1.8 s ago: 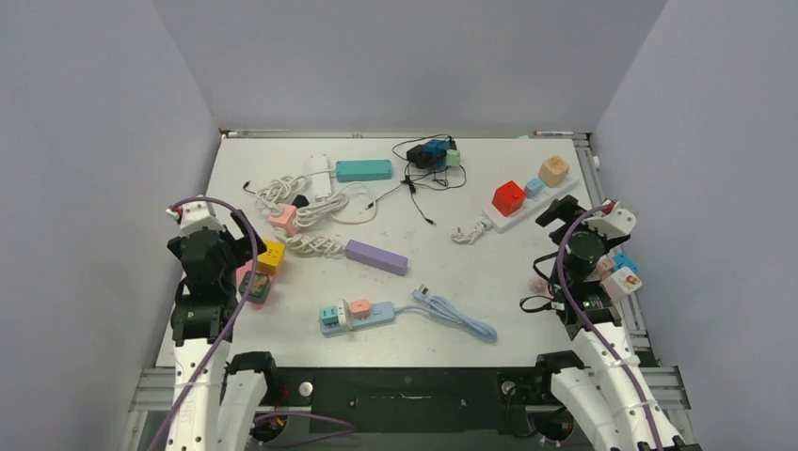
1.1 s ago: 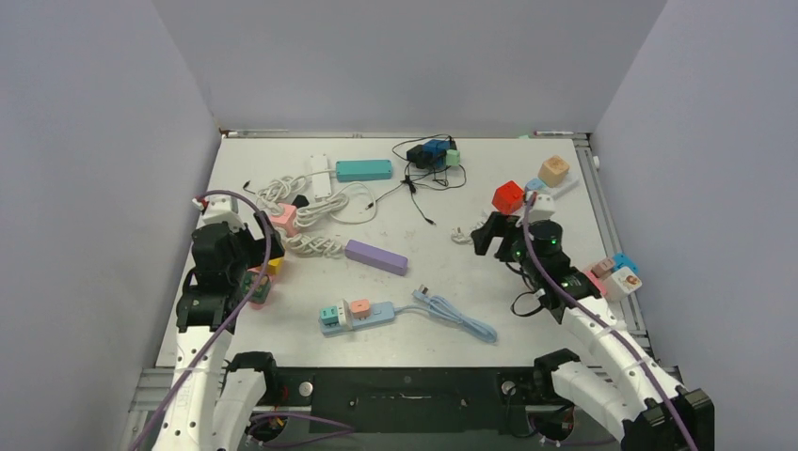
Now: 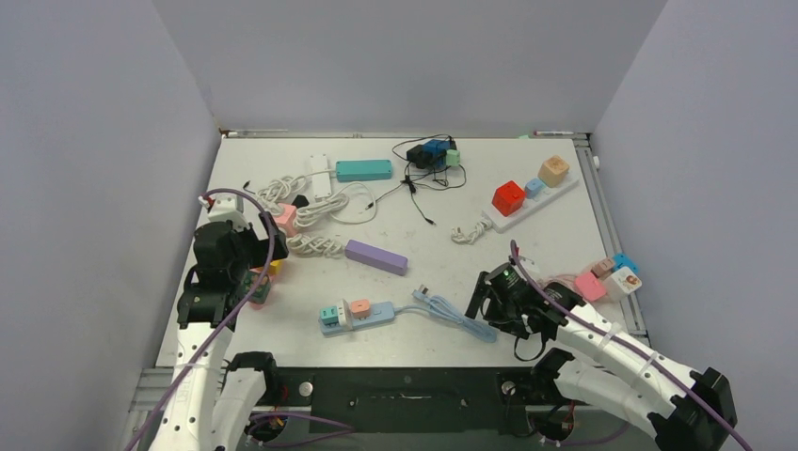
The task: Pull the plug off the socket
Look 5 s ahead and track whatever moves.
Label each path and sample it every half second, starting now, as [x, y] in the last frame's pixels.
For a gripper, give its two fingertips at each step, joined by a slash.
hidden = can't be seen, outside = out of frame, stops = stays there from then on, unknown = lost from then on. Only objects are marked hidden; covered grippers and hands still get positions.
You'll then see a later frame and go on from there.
light blue power strip: [358, 318] [355, 316] [352, 314] [352, 314] [352, 314] [357, 305] [361, 295] [360, 294] [361, 295] [362, 296] [379, 299]
teal plug: [329, 316] [327, 316] [324, 316] [324, 316] [324, 316] [333, 312] [342, 305] [342, 304] hidden hidden hidden
light blue bundled cable: [451, 315] [446, 310] [441, 305] [441, 305] [441, 305] [436, 280] [431, 251] stops
robot's left gripper: [245, 242]/[283, 234] [249, 242]/[287, 235] [249, 243]/[287, 235] [248, 242]/[286, 234] [249, 242]/[286, 234] [265, 239]/[301, 236] [317, 250]/[347, 258] [333, 273]/[362, 275] [342, 284]/[372, 287] [341, 295]/[372, 298] [371, 308]/[399, 310]
robot's right gripper: [467, 315]/[502, 328] [458, 312]/[489, 327] [455, 287]/[477, 295] [446, 303]/[485, 306] [451, 325]/[490, 327] [470, 297]/[479, 297] [452, 249]/[468, 247] [437, 233]/[475, 231] [412, 262]/[447, 265] stops

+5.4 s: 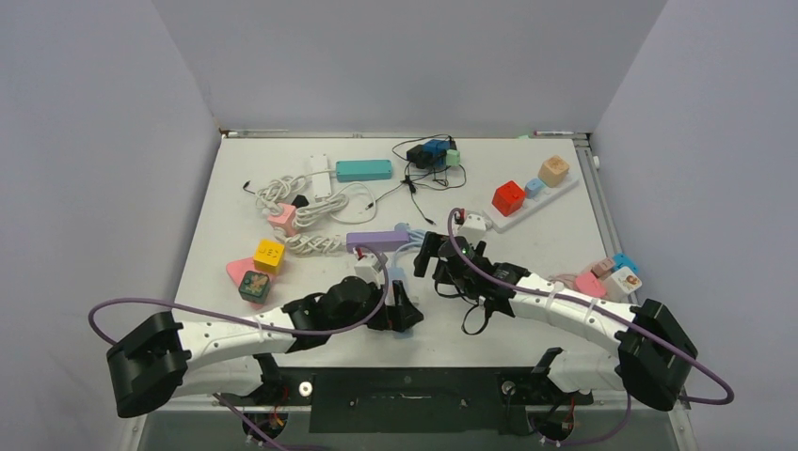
robot's left gripper: [395, 311]/[422, 314] [350, 276]/[380, 277] [353, 240]/[383, 240] [348, 239]/[378, 240] [355, 246]/[384, 247] [357, 249]/[386, 250] [363, 257]/[392, 260] [365, 260]/[394, 263] [375, 279]/[403, 282] [382, 286]/[402, 286] [390, 285]/[402, 285]
robot's right gripper: [416, 262]/[450, 266] [413, 274]/[449, 275] [387, 320]/[423, 316] [387, 313]/[413, 310] [388, 306]/[410, 303] [388, 311]/[405, 307] [389, 313]/[401, 310] [394, 312]/[404, 305] [397, 306]/[407, 299] stops

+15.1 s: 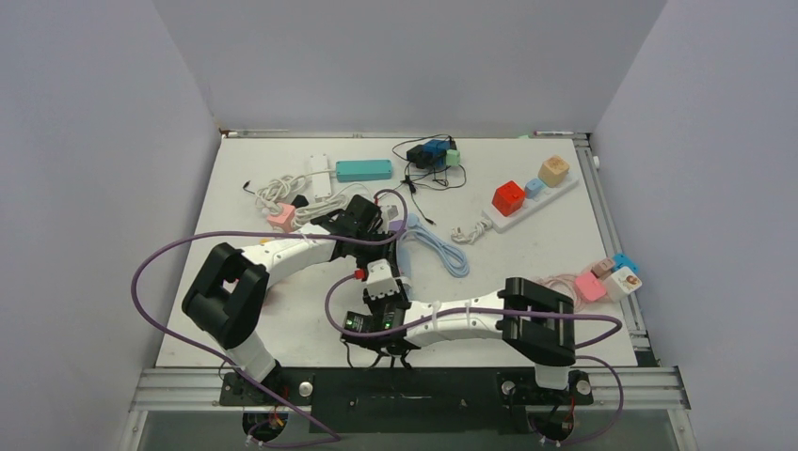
robot's right gripper: [391, 301]/[402, 298] [390, 303]/[401, 299] [395, 298]/[407, 296] [393, 300]/[405, 297] [389, 302]/[400, 298] [395, 294]/[406, 292] [391, 296]/[403, 294] [384, 300]/[395, 295] [379, 298]/[390, 294] [383, 293]/[395, 288] [386, 285]/[398, 281]

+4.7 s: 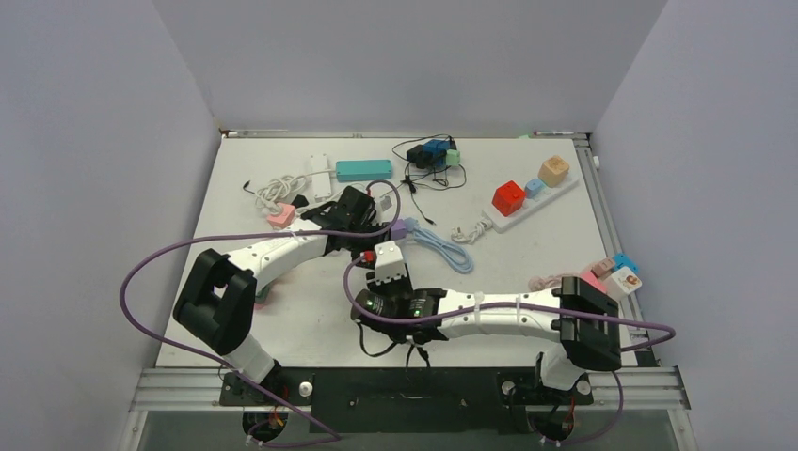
light blue power strip: hidden hidden [391, 274] [391, 274] [392, 274] [393, 275] [393, 275] hidden [385, 269] [375, 273] [374, 273]
light blue bundled cable: [438, 245] [431, 240] [428, 238] stops
robot's left gripper: [385, 268]/[393, 268] [381, 262]/[390, 263] [375, 264]/[384, 265] [375, 259]/[384, 260] [377, 266]/[386, 267] [377, 268]/[386, 269] [376, 268]/[385, 269] [377, 259]/[386, 259] [370, 259]/[378, 260] [361, 255]/[378, 258] [356, 245]/[383, 251]
robot's right gripper: [385, 288]/[398, 285] [384, 285]/[396, 281] [373, 291]/[384, 285] [375, 283]/[386, 279] [375, 295]/[385, 288] [377, 300]/[388, 293] [376, 299]/[386, 292] [384, 282]/[396, 278] [368, 295]/[380, 289] [409, 286]/[421, 283] [423, 313]/[434, 310]

